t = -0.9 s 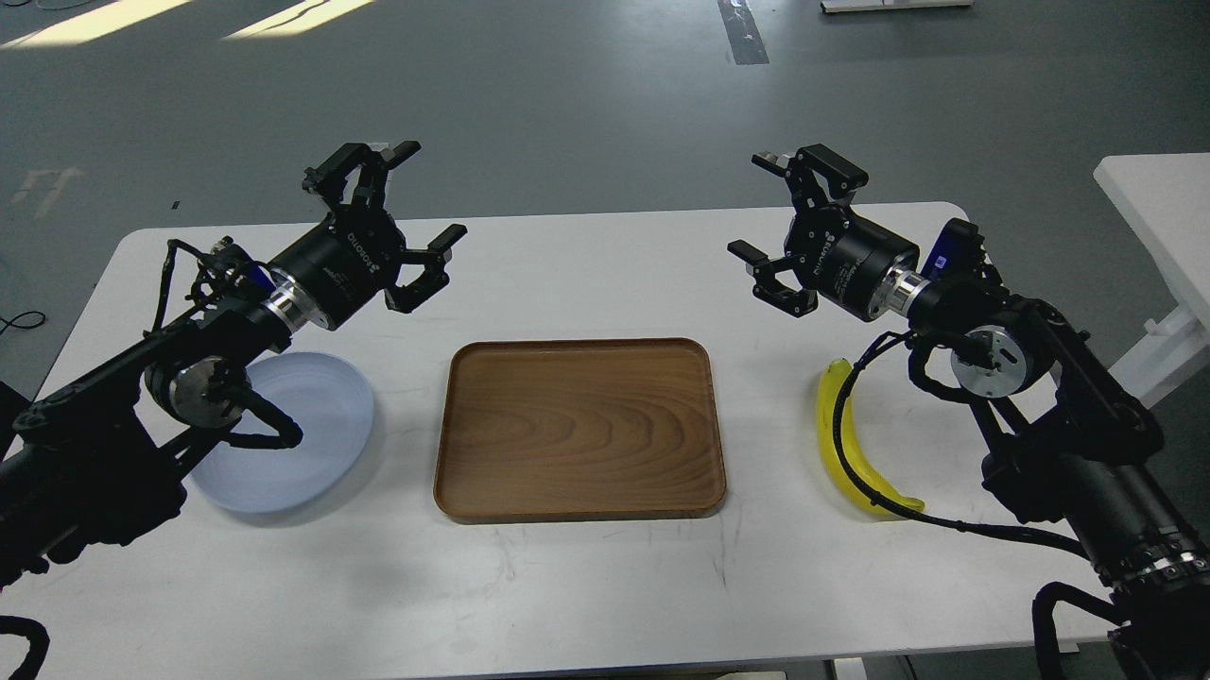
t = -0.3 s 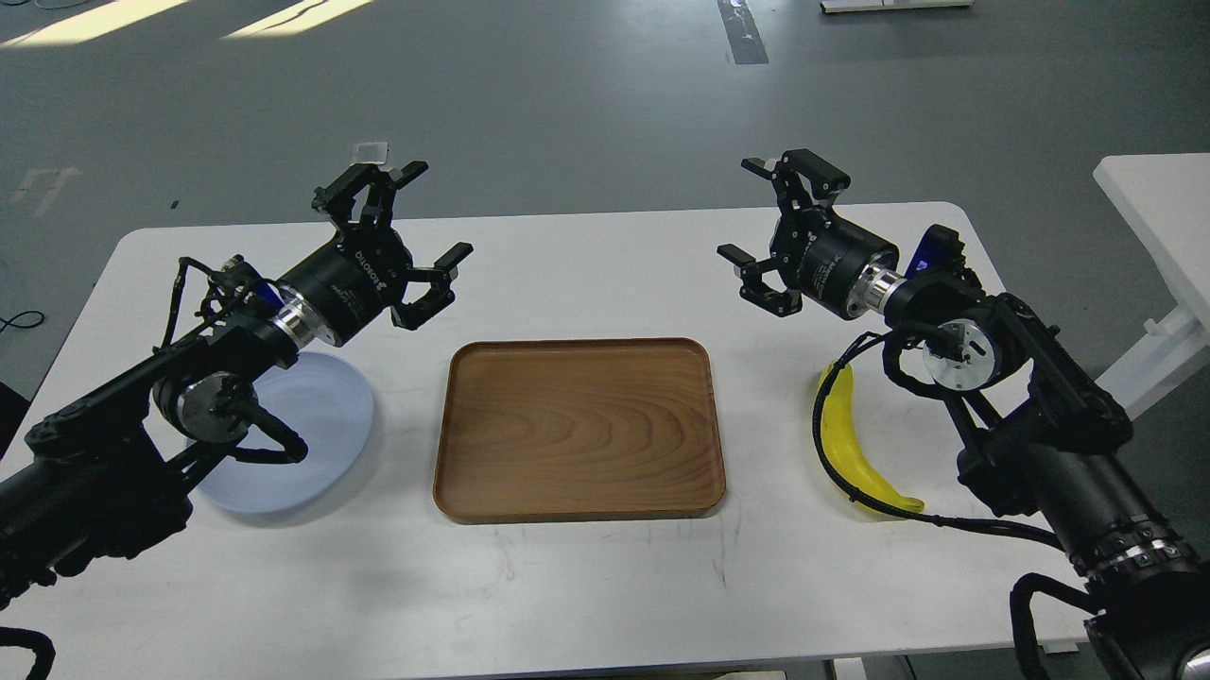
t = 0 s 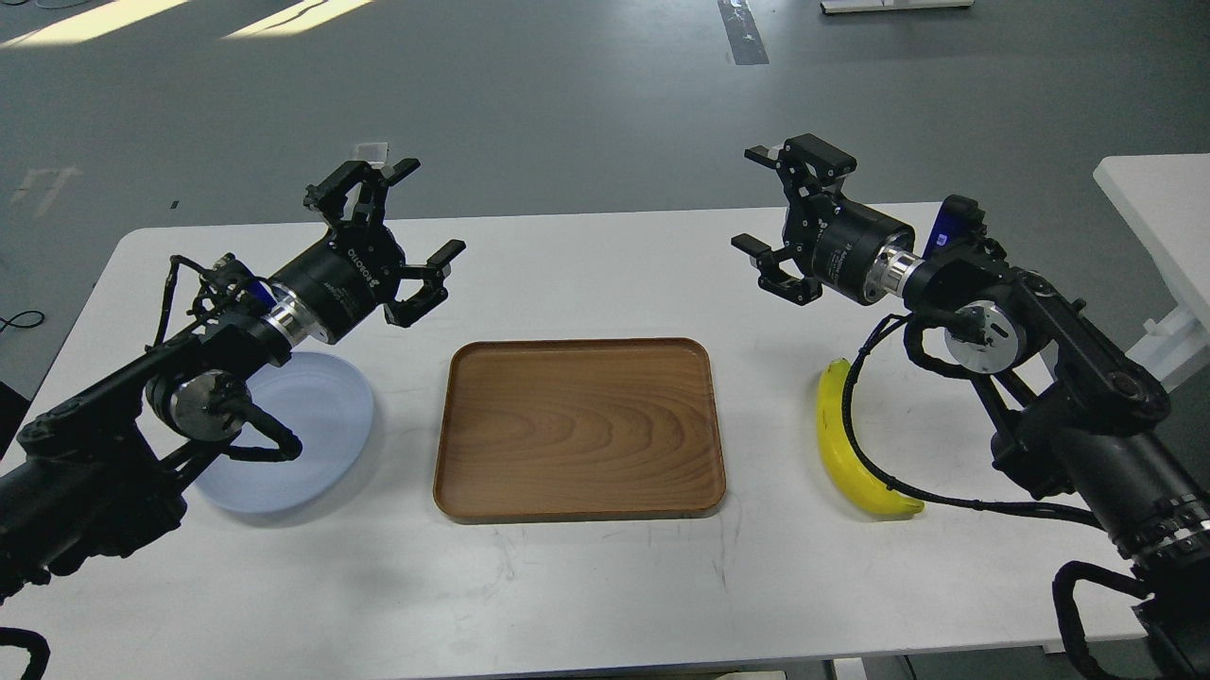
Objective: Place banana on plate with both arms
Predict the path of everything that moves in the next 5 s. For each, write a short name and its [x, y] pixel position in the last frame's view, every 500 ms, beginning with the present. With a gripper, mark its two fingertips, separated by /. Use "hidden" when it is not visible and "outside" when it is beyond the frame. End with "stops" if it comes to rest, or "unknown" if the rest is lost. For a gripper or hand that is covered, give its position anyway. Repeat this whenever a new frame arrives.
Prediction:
light blue plate: [282, 431] [282, 431] [282, 431] [282, 431] [282, 431] [282, 431] [282, 431] [269, 439] [304, 384] [495, 375] [573, 409]
robot's left gripper: [408, 158]/[455, 232] [357, 168]/[403, 240] [322, 144]/[372, 219] [345, 153]/[384, 227] [249, 285]/[190, 294] [193, 387]/[124, 391] [202, 416]/[143, 421] [191, 430]/[191, 430] [192, 379]/[192, 379] [464, 325]/[464, 325] [528, 355]/[528, 355]
robot's right gripper: [753, 147]/[738, 229] [712, 171]/[707, 252] [671, 144]/[659, 229] [666, 184]/[649, 266] [707, 139]/[681, 223] [741, 109]/[708, 195] [749, 110]/[716, 195] [749, 120]/[716, 205] [751, 122]/[718, 206] [808, 91]/[768, 177] [843, 78]/[799, 165]

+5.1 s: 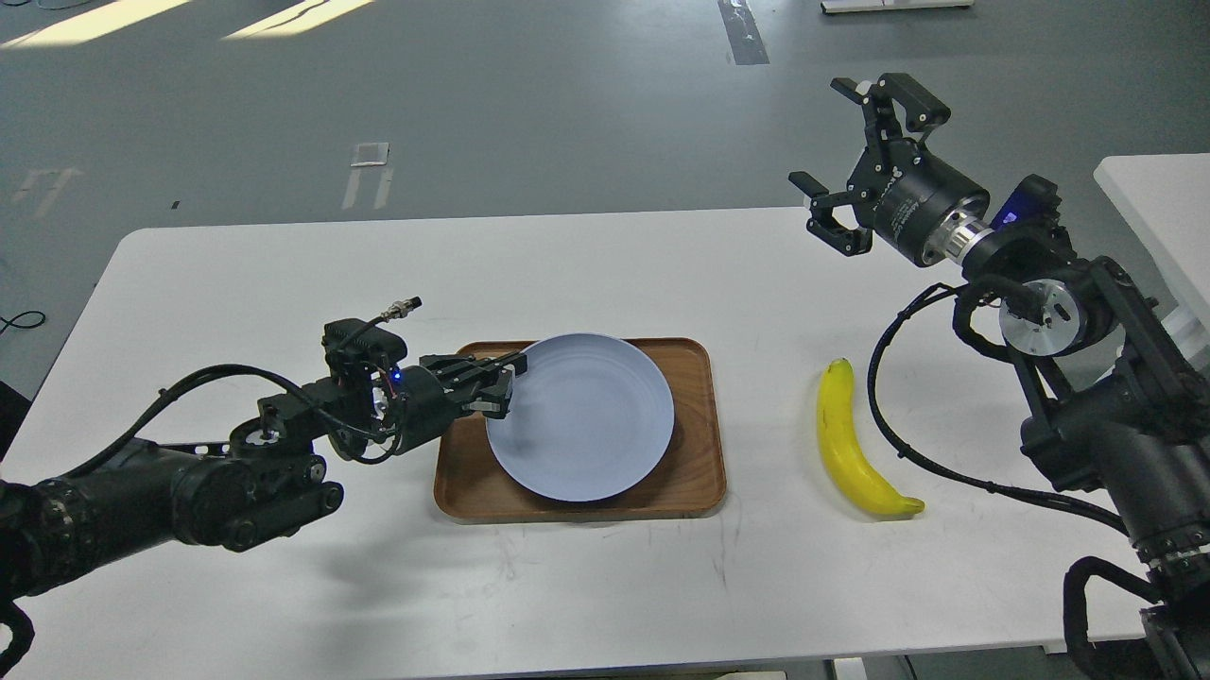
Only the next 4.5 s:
light blue plate: [579, 416] [594, 423] [605, 429] stops
yellow banana: [856, 448] [856, 448] [856, 448] [856, 448] [849, 433] [709, 378] [642, 393] [596, 424] [600, 435] [601, 436]
robot's left gripper: [528, 359]/[528, 359] [572, 378]/[520, 357] [471, 61]/[449, 120] [368, 58]/[396, 141] [358, 68]/[387, 149] [357, 70]/[384, 150] [359, 69]/[386, 150] [363, 66]/[389, 148] [423, 94]/[442, 173] [424, 115]/[452, 193]
robot's right gripper: [843, 78]/[799, 165] [855, 76]/[811, 161] [841, 207]/[873, 259] [806, 404]/[865, 388] [839, 422]/[839, 422] [699, 362]/[699, 362] [621, 395]/[621, 395] [556, 430]/[617, 390] [661, 248]/[722, 268] [815, 84]/[780, 173]

